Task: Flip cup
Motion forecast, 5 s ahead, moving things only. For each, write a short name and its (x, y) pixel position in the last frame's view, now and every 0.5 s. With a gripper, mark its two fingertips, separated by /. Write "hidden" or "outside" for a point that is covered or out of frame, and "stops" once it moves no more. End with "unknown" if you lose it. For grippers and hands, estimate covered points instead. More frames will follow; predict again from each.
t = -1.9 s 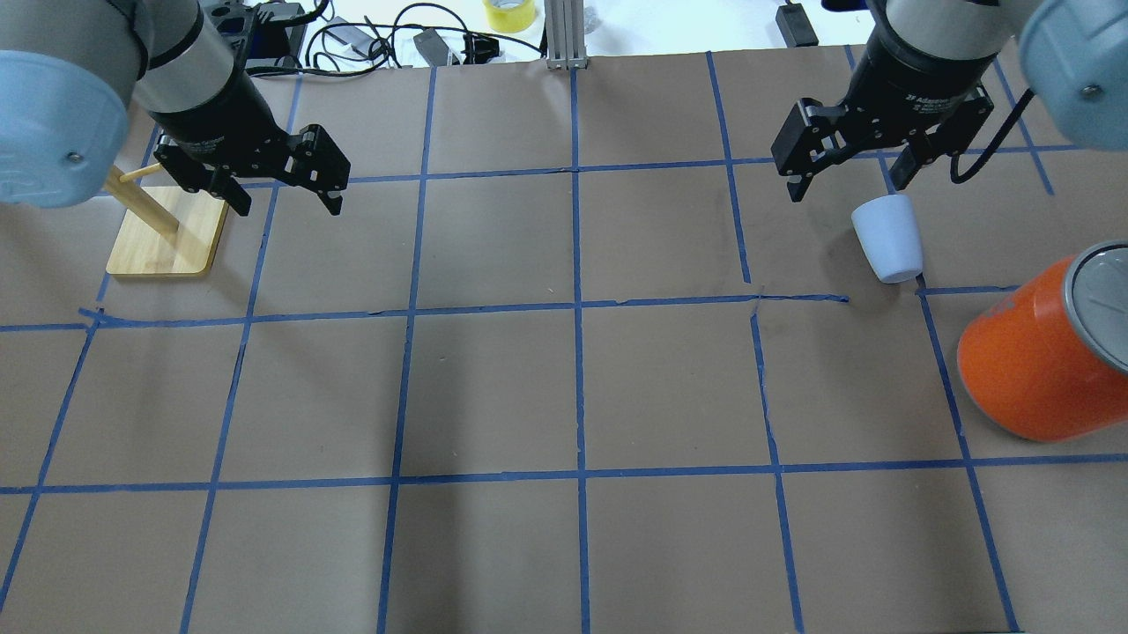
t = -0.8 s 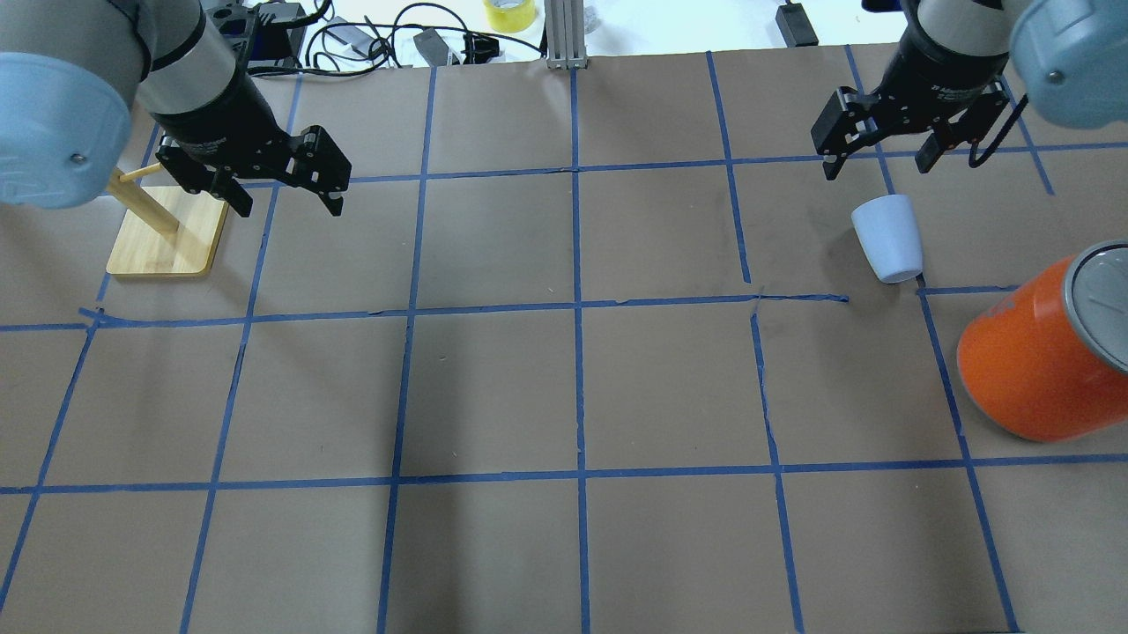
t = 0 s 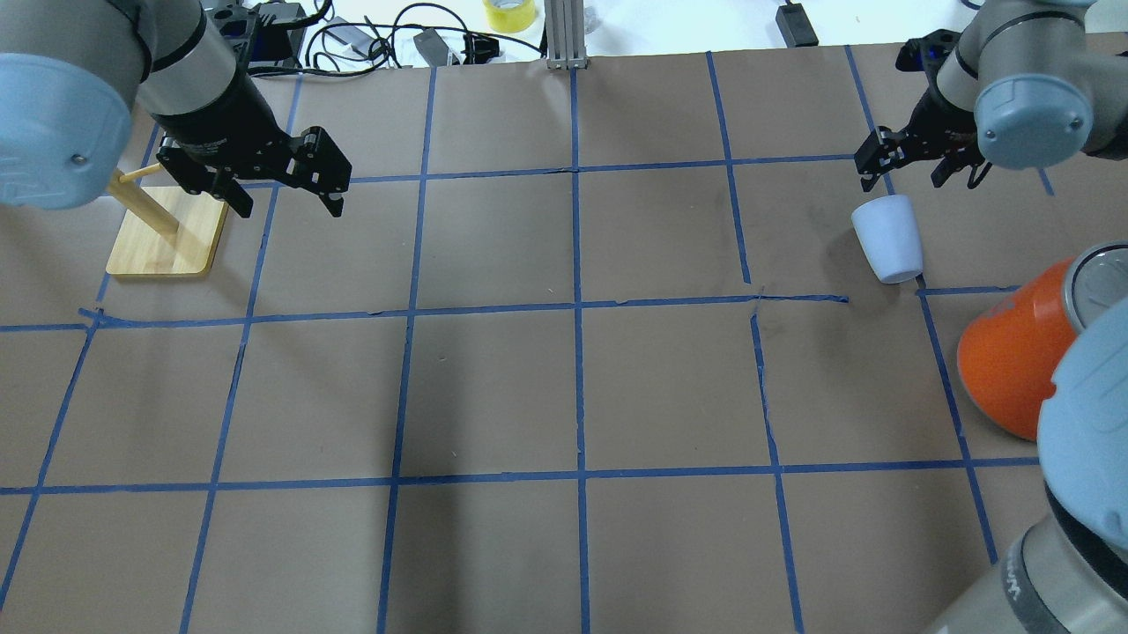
pale blue cup: (888, 238) (888, 238) (888, 238) (888, 238) (888, 238) (891, 240) (882, 222) (768, 205) (630, 249) hidden hidden
robot's left gripper: (254, 212)/(337, 210) (254, 212)/(337, 210) (254, 211)/(337, 209) (254, 211)/(337, 209) (254, 211)/(337, 209) (254, 211)/(337, 209) (253, 211)/(336, 209) (252, 209)/(335, 207) (238, 206)/(321, 204) (230, 207)/(314, 204) (229, 212)/(312, 208)
robot's right gripper: (870, 184)/(936, 180) (868, 205)/(926, 198) (857, 219)/(914, 212) (856, 220)/(913, 214) (852, 225)/(908, 220) (854, 230)/(906, 225) (854, 216)/(903, 209) (728, 198)/(773, 175) (579, 250)/(615, 214) (519, 285)/(541, 240) (515, 303)/(526, 254)

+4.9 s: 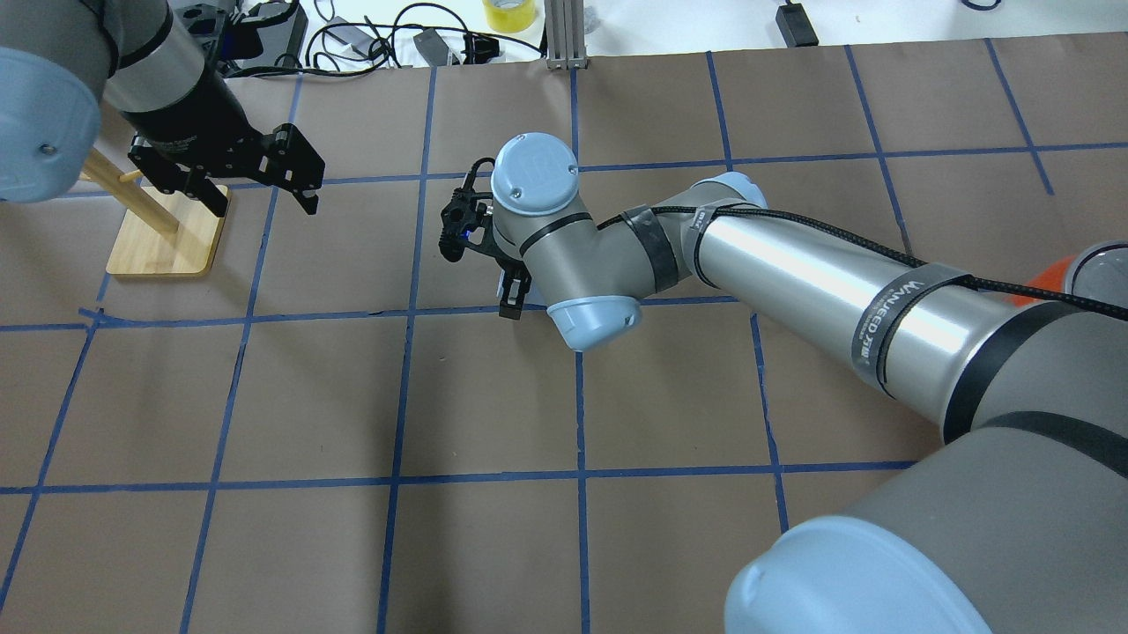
robot's left gripper: (229, 211)/(312, 208) (231, 214)/(313, 211) (233, 215)/(315, 212) (233, 215)/(315, 211) (233, 215)/(315, 211) (252, 230)/(331, 225) (315, 243)/(382, 233) (374, 255)/(432, 240) (441, 271)/(491, 247) (480, 285)/(527, 263) (513, 294)/(550, 275)
robot's right gripper: (514, 302)/(526, 253) (518, 310)/(525, 261) (518, 317)/(526, 263) (532, 303)/(543, 245) (627, 241)/(654, 186) (730, 227)/(786, 181) (766, 181)/(854, 150) (773, 174)/(869, 154) (770, 174)/(868, 164) (784, 171)/(882, 163) (805, 166)/(903, 162)

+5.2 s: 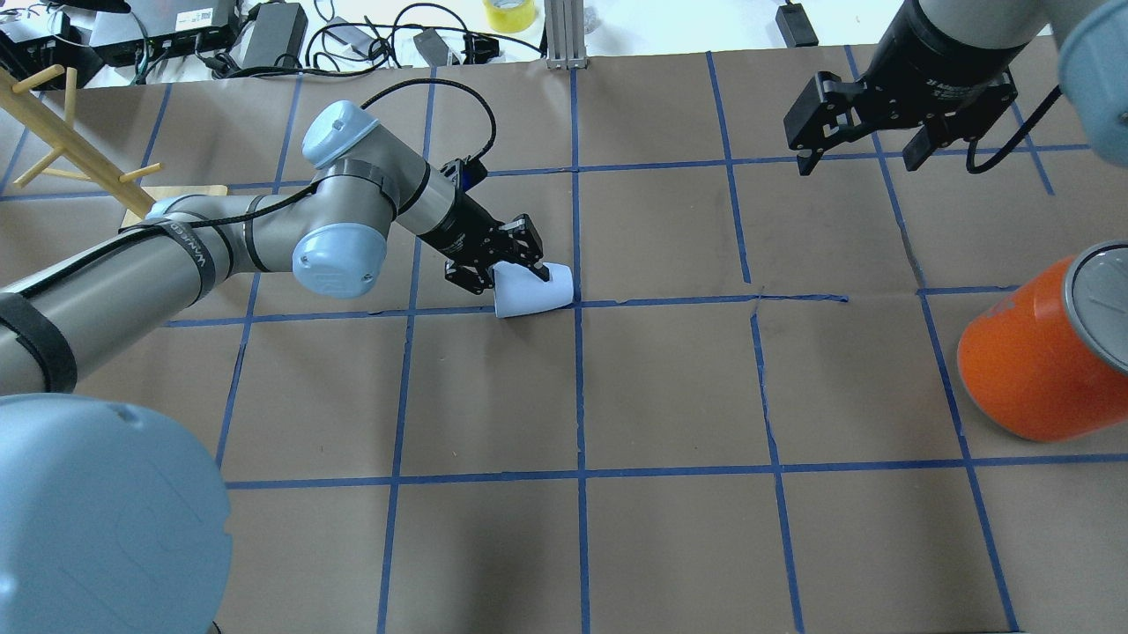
pale blue cup: (532, 289) (489, 253) (422, 211) (374, 191) (347, 199) (337, 208) stops
robot's left gripper: (521, 290)/(546, 276) (515, 241)/(519, 238) (449, 204)/(454, 202) (392, 185)/(397, 184) (357, 197)/(363, 196) (358, 208)/(363, 208) (359, 213)/(365, 212) (328, 198)/(373, 196) (291, 185)/(362, 179) (278, 194)/(357, 182) (243, 215)/(332, 202)

